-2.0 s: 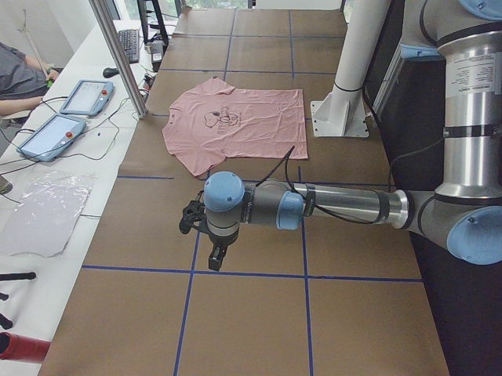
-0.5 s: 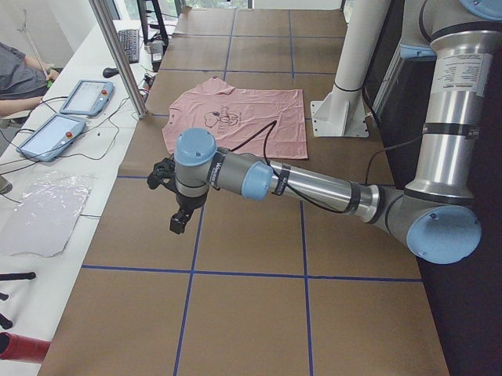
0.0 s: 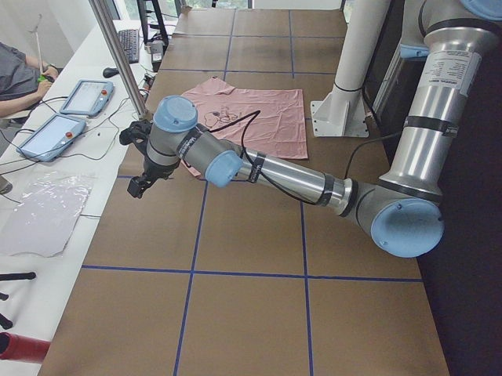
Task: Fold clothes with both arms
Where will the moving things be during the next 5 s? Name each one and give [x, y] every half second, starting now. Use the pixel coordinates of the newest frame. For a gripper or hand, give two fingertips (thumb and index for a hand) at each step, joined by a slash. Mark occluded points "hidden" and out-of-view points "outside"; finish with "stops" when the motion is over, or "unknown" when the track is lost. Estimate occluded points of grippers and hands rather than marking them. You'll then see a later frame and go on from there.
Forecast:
hand on the right: [45, 80]/[51, 82] [42, 55]/[47, 58] [57, 53]/[63, 56] [74, 53]/[80, 56] [92, 54]/[97, 56] stops
robot's left gripper: [139, 195]/[163, 179] [137, 180]/[158, 162] [140, 175]/[160, 158] stops
robot's right gripper: [213, 10]/[211, 3] [200, 31]/[200, 25] [201, 60]/[204, 53] [206, 75]/[207, 70] [211, 79]/[212, 74] [213, 81]/[214, 75] [214, 81]/[215, 77] [213, 79]/[213, 79] [210, 76]/[210, 76] [207, 86]/[207, 86] [205, 95]/[207, 92]

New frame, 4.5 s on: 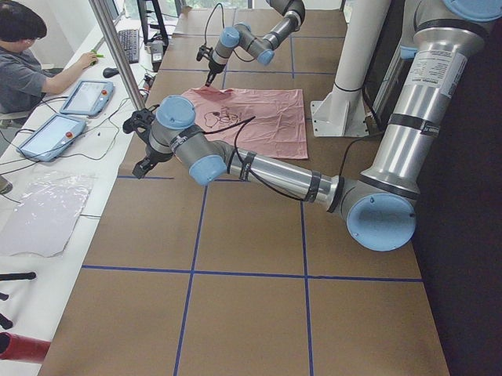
hand on the right: [93, 54]/[98, 56] [93, 54]/[98, 56] [93, 54]/[98, 56] [93, 54]/[98, 56] [93, 54]/[98, 56] [93, 54]/[98, 56] [88, 53]/[93, 54] [81, 50]/[85, 50] [73, 47]/[76, 46] [74, 48]/[77, 47] [77, 49]/[81, 49]
robot's left gripper: [142, 175]/[162, 158] [142, 175]/[162, 158] [152, 169]/[171, 153] [173, 169]/[185, 154] [183, 167]/[188, 156] [188, 172]/[191, 163] [189, 177]/[192, 168] [192, 177]/[195, 169] [196, 178]/[198, 170] [197, 172]/[197, 172] [196, 155]/[196, 154]
robot's right gripper: [207, 86]/[207, 86] [205, 95]/[207, 91] [198, 86]/[201, 75] [204, 49]/[204, 41] [217, 31]/[214, 24] stops

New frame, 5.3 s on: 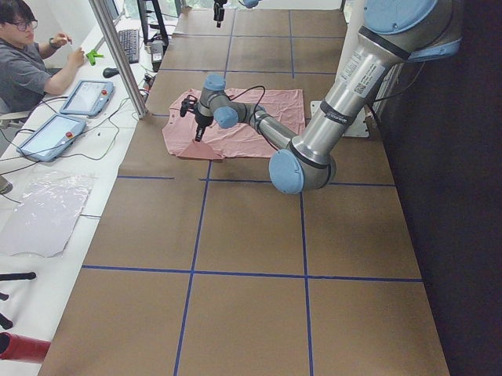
hand on the left: [67, 41]/[71, 42] outside outside outside outside [52, 31]/[56, 28] [60, 39]/[65, 39] [68, 48]/[74, 49] stops
hand on the right: [79, 50]/[83, 51] [80, 50]/[84, 52] [80, 51]/[85, 52] [80, 51]/[85, 52] [80, 51]/[85, 52] [78, 51]/[83, 51] [57, 41]/[59, 39] [36, 32]/[36, 27] [46, 36]/[47, 33] [59, 41]/[62, 41] [70, 47]/[74, 47]
robot's left gripper: [198, 142]/[198, 142] [203, 131]/[203, 130] [207, 123]/[208, 118] [221, 120]/[226, 105] [252, 124]/[255, 108] [283, 141]/[282, 127] [295, 156]/[294, 145] [301, 161]/[300, 153] [304, 161]/[303, 154] [304, 156]/[304, 156] [304, 154]/[304, 154]
robot's right gripper: [218, 29]/[215, 23] [218, 30]/[215, 23] [217, 31]/[215, 25] [231, 45]/[231, 41] [264, 66]/[266, 61] [287, 77]/[288, 72] [291, 79]/[292, 73] [292, 79]/[293, 74] [293, 79]/[294, 74] [294, 80]/[295, 75] [298, 85]/[300, 81]

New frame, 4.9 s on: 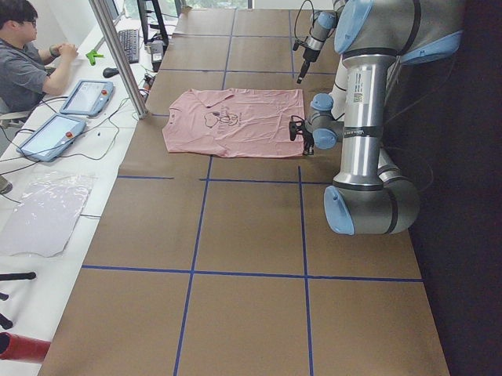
pink T-shirt: [236, 124] [236, 124] [236, 124] [236, 124] [236, 124] [236, 123] [238, 122] [241, 120] [243, 119] [247, 121] [250, 123]
hand on the left: [67, 46]/[74, 47] [66, 49]/[73, 50] outside outside outside outside outside outside [32, 23]/[31, 18] [34, 23]/[32, 18] [37, 23]/[34, 18]
hand on the right: [70, 46]/[74, 47] [69, 49]/[74, 49] [72, 51]/[77, 53] [76, 53]/[81, 56] [78, 53]/[82, 55] stops
robot's left gripper: [304, 155]/[304, 154] [305, 153]/[305, 153] [305, 153]/[305, 152] [305, 152]/[305, 152] [305, 152]/[305, 152] [305, 151]/[305, 151] [305, 150]/[305, 150] [305, 149]/[305, 149] [315, 125]/[315, 125] [322, 92]/[322, 92] [294, 102]/[294, 102]
robot's right gripper: [298, 84]/[300, 79] [298, 90]/[299, 85] [298, 92]/[299, 88] [298, 93]/[299, 89] [298, 93]/[299, 89] [298, 93]/[299, 90] [298, 93]/[299, 91] [298, 92]/[298, 92] [298, 74]/[298, 73] [299, 48]/[299, 47] [276, 54]/[276, 54]

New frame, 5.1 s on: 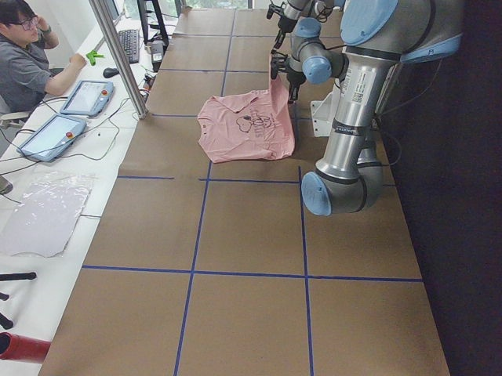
pink T-shirt: [250, 124] [245, 126] [239, 127] [234, 129] stops
hand on the left: [37, 23]/[35, 18] [46, 37]/[43, 35] [56, 51]/[51, 51] [65, 64]/[59, 68] [67, 66]/[62, 69] [71, 66]/[67, 69] [76, 61]/[76, 65] [80, 57]/[82, 63] [76, 63]/[74, 68] [71, 68]/[67, 72] [71, 68]/[67, 72]
hand on the right: [79, 56]/[84, 59] [80, 55]/[85, 58] [81, 55]/[86, 58] [82, 54]/[86, 57] [87, 54]/[92, 57] [90, 54]/[95, 56] [86, 54]/[90, 56] [84, 54]/[88, 56] [91, 56]/[96, 59] [98, 58]/[103, 61] [100, 58]/[106, 61]
robot's left gripper: [290, 103]/[290, 103] [249, 118]/[249, 118] [217, 141]/[217, 140] [205, 162]/[207, 158] [208, 159]/[215, 145] [243, 159]/[246, 144] [266, 160]/[266, 148] [268, 160]/[268, 150] [269, 160]/[269, 152] stops
robot's right gripper: [272, 55]/[272, 55] [237, 72]/[237, 72] [215, 83]/[215, 83] [203, 95]/[205, 90] [202, 90]/[205, 80] [204, 86]/[206, 76] stops

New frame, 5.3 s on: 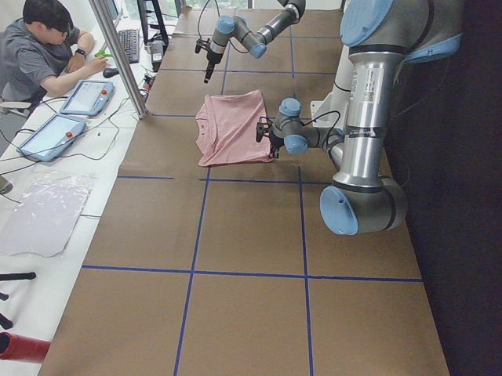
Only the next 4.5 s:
pink T-shirt: [234, 129] [224, 134] [213, 138] [204, 142] [196, 145] stops
robot's left gripper: [270, 157]/[270, 157] [252, 163]/[252, 163] [201, 170]/[201, 170] [155, 168]/[155, 168] [144, 169]/[149, 165] [146, 169]/[158, 157] [147, 167]/[159, 155] stops
robot's right gripper: [206, 84]/[208, 75] [206, 84]/[208, 75] [206, 84]/[208, 75] [206, 84]/[208, 75] [205, 86]/[209, 78] [208, 102]/[214, 95] [218, 115]/[223, 108] [225, 119]/[230, 113] [230, 122]/[234, 116] [232, 122]/[234, 118]

